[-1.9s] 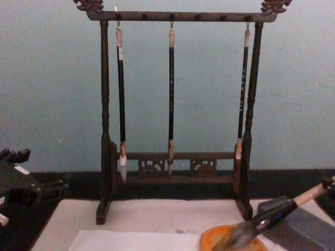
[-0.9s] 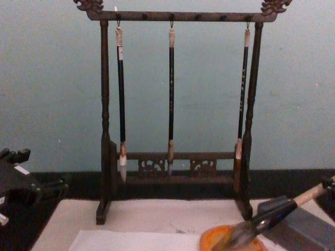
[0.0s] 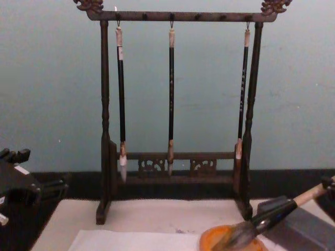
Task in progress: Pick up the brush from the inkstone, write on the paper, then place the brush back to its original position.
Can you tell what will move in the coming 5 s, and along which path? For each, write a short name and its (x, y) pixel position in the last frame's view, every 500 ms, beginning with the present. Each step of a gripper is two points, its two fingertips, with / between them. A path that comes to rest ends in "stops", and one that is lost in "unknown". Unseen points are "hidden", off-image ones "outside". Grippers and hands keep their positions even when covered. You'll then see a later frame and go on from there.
right gripper: (325, 184)/(334, 162) (325, 184)/(334, 162) (327, 183)/(334, 162) outside outside outside (334, 192)/(314, 169) (334, 190)/(308, 168) (333, 189)/(303, 168) (331, 190)/(306, 171) (330, 192)/(312, 174)

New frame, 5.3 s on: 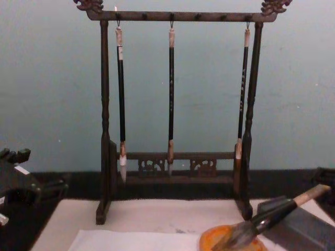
large calligraphy brush with wooden handle: (294, 203) (293, 202) (293, 202) (293, 191) (290, 175) (281, 149) (262, 151) (239, 162) (218, 162) (197, 156) (178, 155)
right gripper: (329, 192)/(315, 176) (318, 187)/(312, 182) (318, 187)/(312, 182) (313, 172)/(313, 167) (306, 150)/(311, 147) (295, 117)/(305, 116) (272, 117)/(284, 115) (245, 127)/(259, 125) (222, 128)/(236, 125) (199, 125)/(213, 123) (179, 125)/(193, 122)

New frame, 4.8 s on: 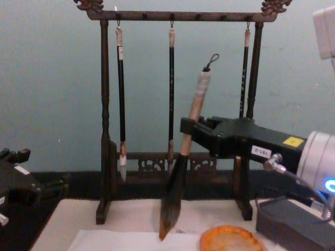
large calligraphy brush with wooden handle: (183, 155) (167, 154) (162, 159) (158, 165) (165, 167) (173, 159) (183, 143) (225, 116) (278, 123) (310, 146) (311, 163)
right gripper: (184, 125)/(198, 122) (167, 123)/(182, 121) (162, 129)/(176, 126) (158, 135)/(172, 132) (164, 138)/(178, 134) (173, 130)/(187, 127) (184, 113)/(198, 110) (232, 84)/(246, 83) (290, 89)/(302, 90) (326, 115)/(334, 114) (329, 137)/(334, 135)

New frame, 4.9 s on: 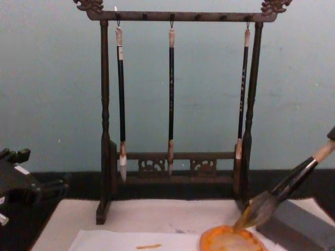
large calligraphy brush with wooden handle: (313, 161) (304, 175) (302, 183) (300, 189) (298, 192) (297, 195) (296, 199) stops
right gripper: (331, 134)/(334, 132) (322, 152)/(329, 149) (320, 160)/(327, 157) (319, 167)/(325, 164) (318, 170)/(324, 167) (317, 172)/(323, 168) (334, 184)/(312, 166) (334, 183)/(310, 160) (334, 184)/(312, 159) (334, 189)/(326, 166) (325, 175)/(334, 157)

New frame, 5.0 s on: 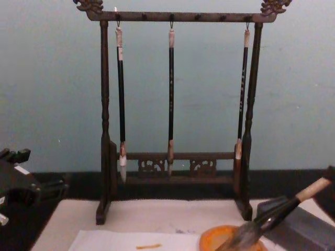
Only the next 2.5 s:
right gripper: (325, 175)/(334, 157) (298, 195)/(334, 169) (292, 197)/(334, 172) stops

